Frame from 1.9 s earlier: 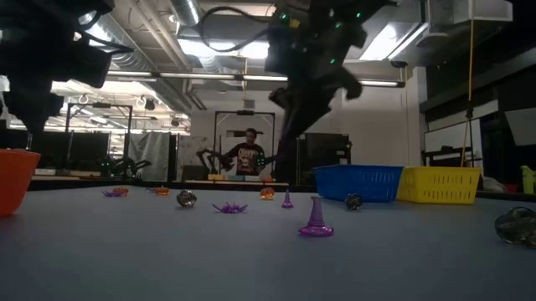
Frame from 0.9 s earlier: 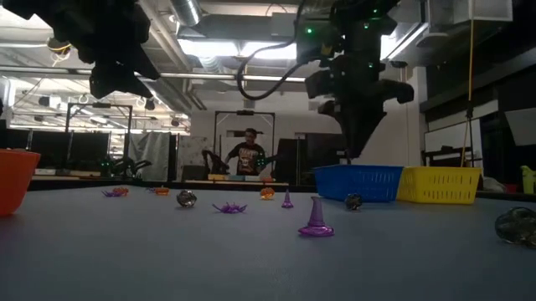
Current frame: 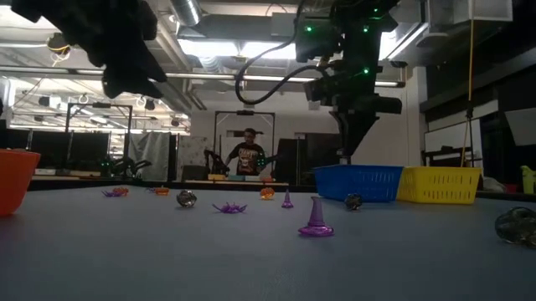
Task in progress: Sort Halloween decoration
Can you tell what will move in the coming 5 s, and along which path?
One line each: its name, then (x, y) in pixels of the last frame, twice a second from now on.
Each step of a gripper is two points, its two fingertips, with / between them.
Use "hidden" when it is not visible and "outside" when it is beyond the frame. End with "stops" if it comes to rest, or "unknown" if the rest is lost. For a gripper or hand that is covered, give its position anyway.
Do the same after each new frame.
smoky gray plastic skull: (187, 199) (187, 199) (187, 199) (187, 199) (187, 199) (188, 199) (188, 199) (189, 199) (190, 199) (197, 199) (234, 200)
robot's left gripper: (165, 96)/(166, 80) (199, 102)/(193, 86) (190, 155)/(178, 147) (193, 190)/(183, 188) (195, 192)/(186, 191) (190, 210)/(180, 211) (189, 211)/(179, 213) (188, 213)/(178, 214) (187, 213)/(179, 214) (186, 213)/(180, 213) (194, 204)/(190, 204)
robot's right gripper: (348, 155)/(347, 154) (348, 156)/(344, 153) (343, 155)/(336, 150) stops

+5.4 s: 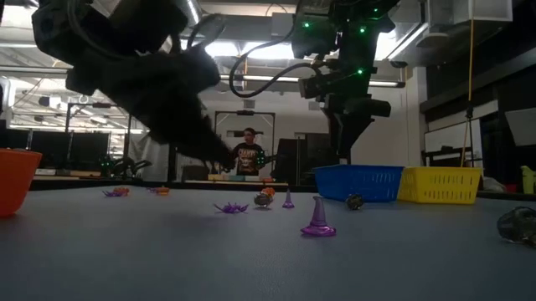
robot's left gripper: (237, 161)/(234, 156) (255, 134)/(256, 126) (266, 123)/(268, 113) (284, 171)/(287, 170) (267, 191)/(271, 193) (263, 209)/(267, 212) (263, 211)/(266, 213) (263, 211)/(265, 212) (264, 194)/(267, 194) (246, 139)/(245, 135) (108, 94)/(95, 80)

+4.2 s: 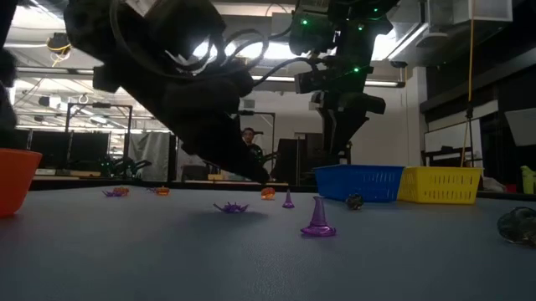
robot's left gripper: (261, 177)/(263, 176) (214, 113)/(209, 105) (5, 92)/outside outside outside outside outside outside outside (108, 77)/(105, 63) (122, 81)/(120, 71)
robot's right gripper: (333, 154)/(327, 150) (333, 154)/(327, 150) (333, 154)/(327, 150) (333, 155)/(327, 150) (333, 155)/(327, 151) (334, 155)/(327, 152) (334, 155)/(326, 152) (333, 155)/(326, 152) (334, 155)/(326, 151) (330, 147)/(314, 146) (302, 138)/(282, 134)

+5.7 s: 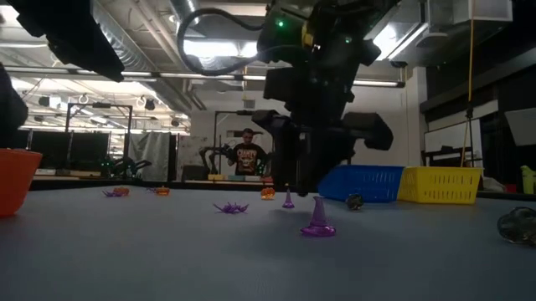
purple witch hat: (287, 201) (287, 201) (287, 201) (290, 201) (280, 191) (265, 176) hidden hidden hidden hidden hidden
robot's left gripper: (123, 81)/(120, 71) (123, 81)/(120, 71) (123, 81)/(120, 71) (123, 81)/(120, 71) (123, 81)/(120, 71) (134, 71)/(136, 63) (136, 67)/(140, 61) stops
robot's right gripper: (299, 195)/(278, 188) (300, 207)/(279, 199) (298, 209)/(277, 201) (296, 209)/(287, 205) (291, 206)/(289, 205) (220, 141)/(218, 141) (99, 15)/(100, 15) (15, 3)/(17, 4) (4, 46)/(7, 46) (5, 55)/(23, 51) (38, 89)/(55, 81)

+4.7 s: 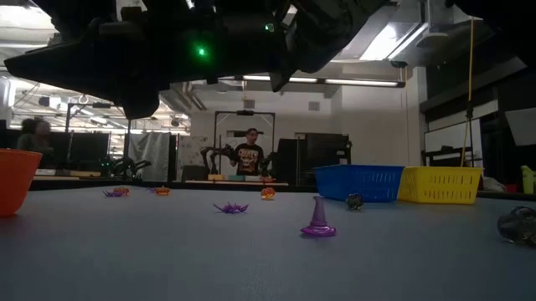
robot's left gripper: (136, 68)/(140, 62) (136, 68)/(140, 62) (136, 68)/(140, 62) (145, 71)/(149, 65) stops
robot's right gripper: (8, 59)/(29, 54) (97, 97)/(106, 88) (263, 123)/(257, 121) (412, 79)/(392, 87) (524, 8)/(497, 22) outside outside outside outside outside outside

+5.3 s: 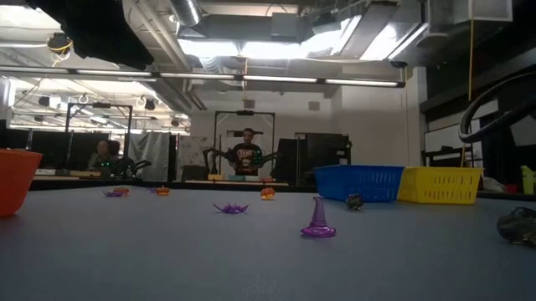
robot's left gripper: (148, 69)/(152, 62) (148, 69)/(152, 62) (148, 69)/(152, 62) (148, 69)/(152, 62) (148, 69)/(152, 62) (148, 69)/(152, 62) (148, 69)/(152, 62) (148, 69)/(152, 62) (148, 68)/(152, 61) (152, 64)/(156, 56) (159, 54)/(163, 45)
robot's right gripper: outside outside outside (404, 152)/(404, 152) (342, 134)/(343, 133) (342, 140)/(344, 139) (341, 141)/(345, 139) (340, 142)/(346, 138) (340, 142)/(346, 138) (347, 136)/(350, 136) (361, 101)/(350, 108)

